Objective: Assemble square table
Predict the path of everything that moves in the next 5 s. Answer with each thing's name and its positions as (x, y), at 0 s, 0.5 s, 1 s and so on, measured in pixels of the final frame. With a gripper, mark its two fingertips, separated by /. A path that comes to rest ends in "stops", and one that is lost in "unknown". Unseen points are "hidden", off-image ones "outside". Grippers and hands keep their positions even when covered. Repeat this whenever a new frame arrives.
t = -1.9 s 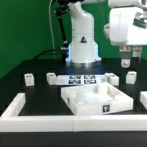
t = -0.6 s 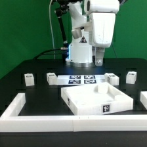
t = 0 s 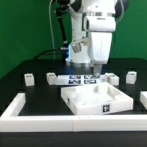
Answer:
white square tabletop: (95, 98) (95, 98) (95, 98) (95, 98) (95, 98) (95, 98) (95, 98) (95, 98) (95, 98) (92, 98) (92, 98)
gripper: (96, 77)/(93, 73) (96, 79)/(93, 75) (88, 87)/(87, 80) (82, 91)/(81, 84) (82, 88)/(82, 87) (82, 88)/(82, 87) (81, 85)/(79, 83) (85, 92)/(81, 84) (86, 94)/(82, 87) (85, 91)/(84, 90) (84, 90)/(84, 90)

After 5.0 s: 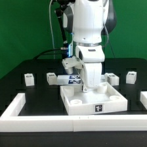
white square tabletop: (92, 98) (112, 100) (116, 103) (118, 105) stops
gripper: (84, 90)/(84, 90) (101, 91)/(101, 91) (113, 97)/(113, 96) (113, 97)/(113, 97) (115, 101)/(112, 93) (115, 102)/(112, 92) (112, 92)/(110, 83) (115, 75)/(122, 70) (116, 73)/(129, 70) (120, 68)/(140, 68) (120, 68)/(139, 69)

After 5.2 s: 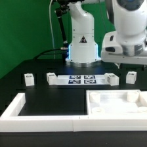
white table leg: (131, 78) (131, 78) (131, 78) (131, 78) (130, 78) (129, 69) (129, 59) (133, 59) (140, 52) (145, 50) (146, 52)
gripper: (123, 68)/(142, 69) (123, 72)/(141, 74) (123, 73)/(141, 75) (125, 76)/(139, 78) (128, 76)/(135, 77) (127, 68)/(135, 69) (125, 58)/(134, 58) (131, 49)/(141, 49) (134, 52)/(144, 51) (143, 45)/outside (139, 46)/outside

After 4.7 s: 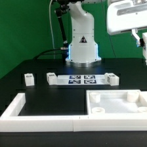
white table leg: (146, 49) (145, 54) (144, 64) (144, 79) (144, 89) (144, 93) (145, 96) (145, 97) stops
gripper: (143, 45)/outside (138, 52)/outside (139, 57)/outside (140, 77)/outside (138, 85)/outside (139, 91)/outside (139, 93)/outside (135, 93)/outside (132, 93)/outside (134, 88)/outside (134, 91)/outside

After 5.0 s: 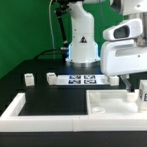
gripper: (134, 91)/outside (132, 91)/outside (139, 90)/outside (140, 89)/outside (143, 88)/outside (140, 86)/outside (134, 87)/outside (133, 89)/outside (139, 88)/outside (142, 88)/outside (144, 88)/outside

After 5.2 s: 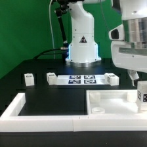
gripper: (140, 86)/outside (135, 88)/outside (136, 91)/outside (140, 91)/outside (146, 90)/outside (142, 90)/outside (134, 92)/outside (137, 91)/outside (140, 91)/outside (144, 91)/outside (139, 90)/outside

